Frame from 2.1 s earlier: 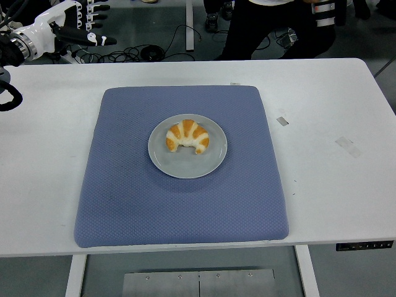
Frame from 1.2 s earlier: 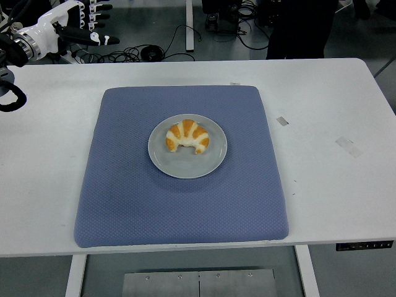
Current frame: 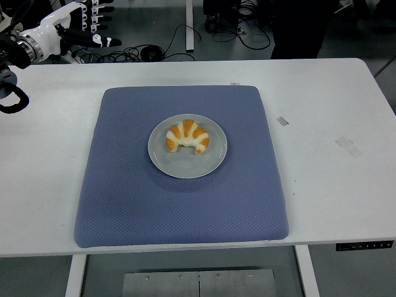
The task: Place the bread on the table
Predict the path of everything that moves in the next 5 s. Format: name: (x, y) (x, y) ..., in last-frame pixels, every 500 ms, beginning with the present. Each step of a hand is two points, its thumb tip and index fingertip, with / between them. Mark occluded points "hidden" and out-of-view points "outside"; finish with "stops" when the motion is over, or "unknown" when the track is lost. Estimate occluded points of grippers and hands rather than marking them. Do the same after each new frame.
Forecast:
black and white robot hand: (121, 43)/(113, 1) (148, 50)/(149, 6) (170, 69)/(182, 24) (185, 99)/(203, 55) (188, 123)/(209, 82) (191, 140)/(213, 100) (195, 150)/(217, 111) (192, 152)/(213, 116) (190, 149)/(208, 123) (191, 142)/(205, 126) (191, 140)/(204, 127)

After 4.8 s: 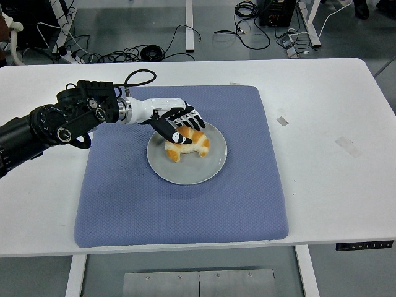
croissant bread: (187, 142) (185, 141) (184, 127) (165, 105) (138, 105) (126, 112) (120, 119) (123, 120) (127, 123) stops
black and white robot hand: (191, 142)/(205, 127) (191, 138)/(203, 127) (190, 124)/(200, 113) (171, 100)/(180, 89) (144, 100)/(152, 88) (132, 107)/(140, 96) (126, 113)/(134, 101) (128, 113)/(136, 97) (128, 109)/(135, 81) (126, 88)/(126, 51) (124, 67)/(119, 28)

